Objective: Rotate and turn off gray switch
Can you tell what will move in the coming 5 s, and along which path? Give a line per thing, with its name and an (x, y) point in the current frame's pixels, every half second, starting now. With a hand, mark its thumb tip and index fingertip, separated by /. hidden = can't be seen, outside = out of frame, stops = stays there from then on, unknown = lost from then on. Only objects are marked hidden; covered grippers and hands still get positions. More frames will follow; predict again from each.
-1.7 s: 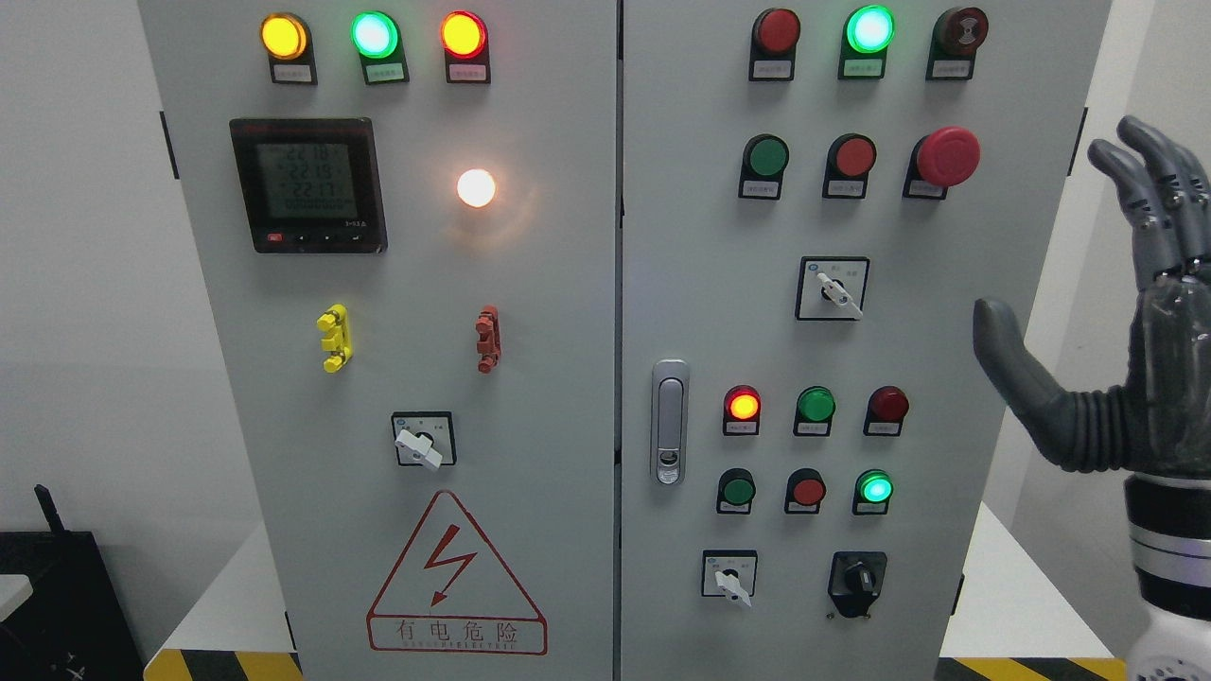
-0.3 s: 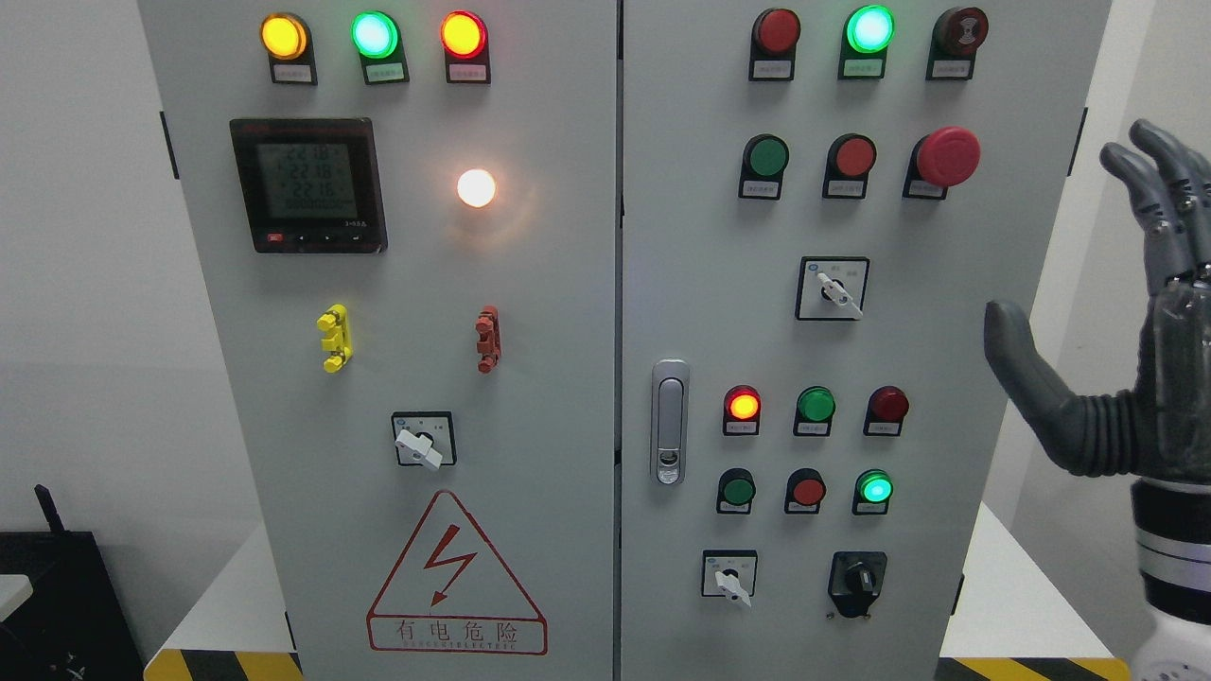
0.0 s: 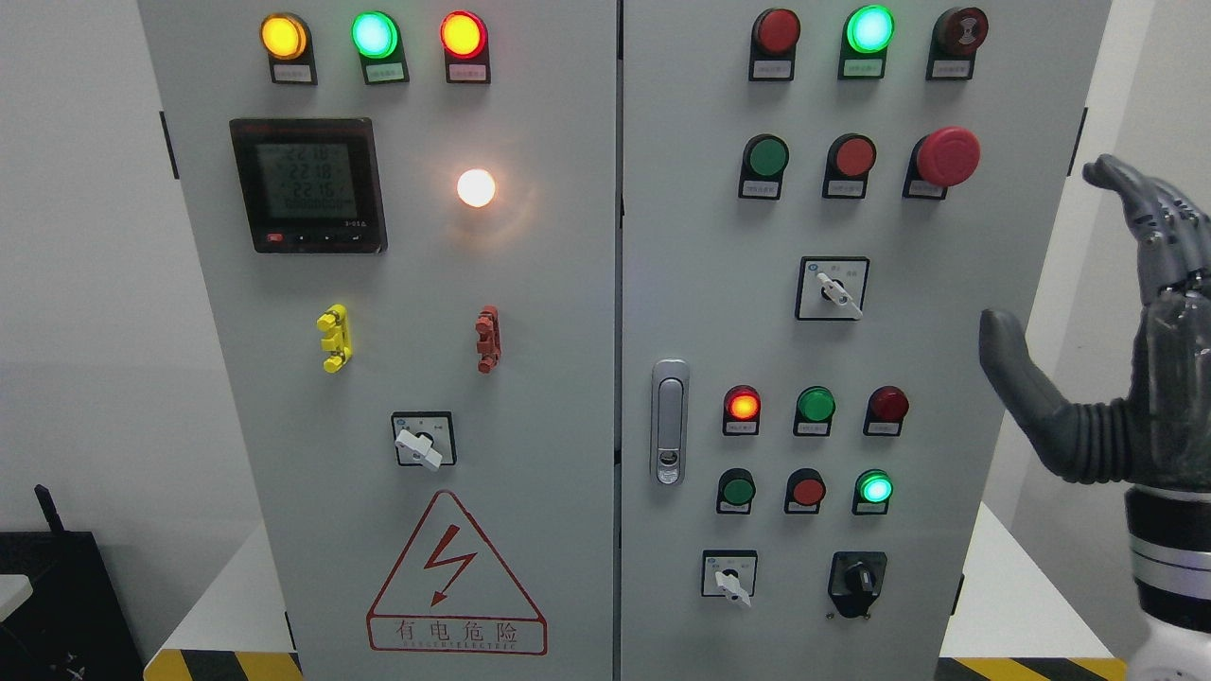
gray robot hand: (993, 314)/(1088, 172) (948, 341)/(1023, 232) (901, 364)/(960, 284) (871, 362)/(930, 298) (860, 345)/(920, 298) (842, 335)/(902, 300) (826, 327)/(885, 301) (817, 320)/(875, 300) (811, 313)/(869, 296) (808, 307)/(864, 294) (808, 302)/(863, 292)

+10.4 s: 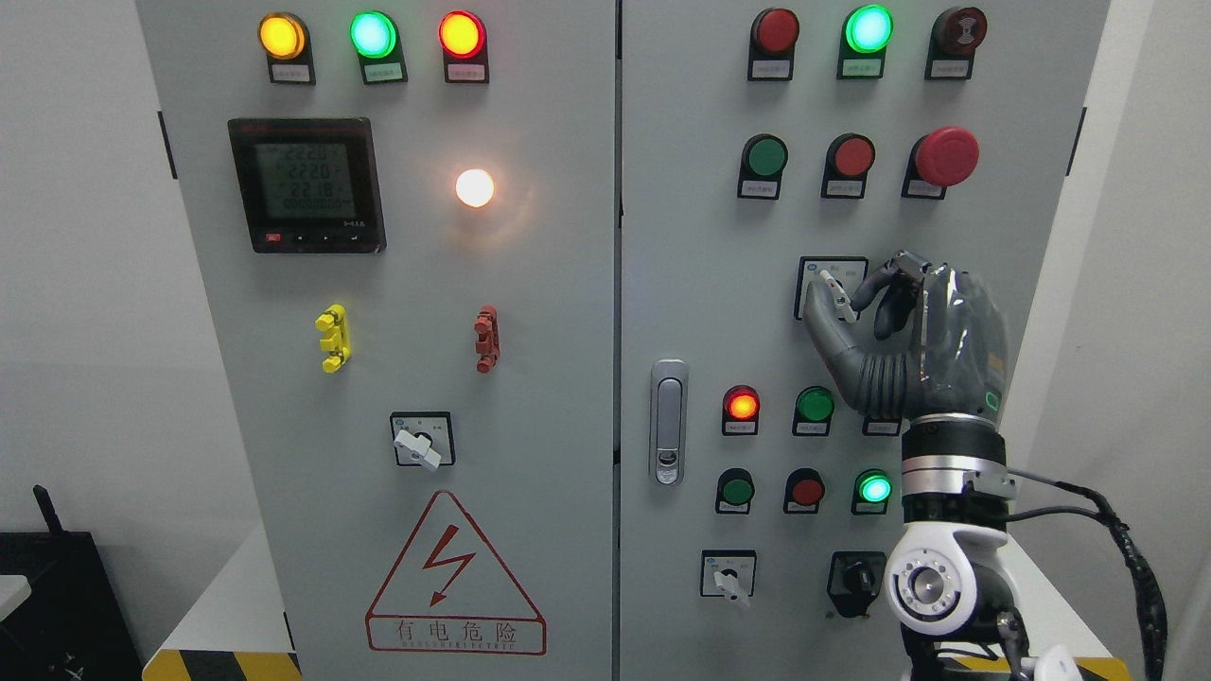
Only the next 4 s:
gray robot hand: (814, 284)/(853, 306) (814, 282)/(853, 308) (817, 284)/(850, 312) (816, 283)/(851, 311) (814, 282)/(853, 311) (810, 279)/(850, 309) (810, 302)/(850, 321) (824, 366)/(860, 327) (832, 439)/(872, 326)

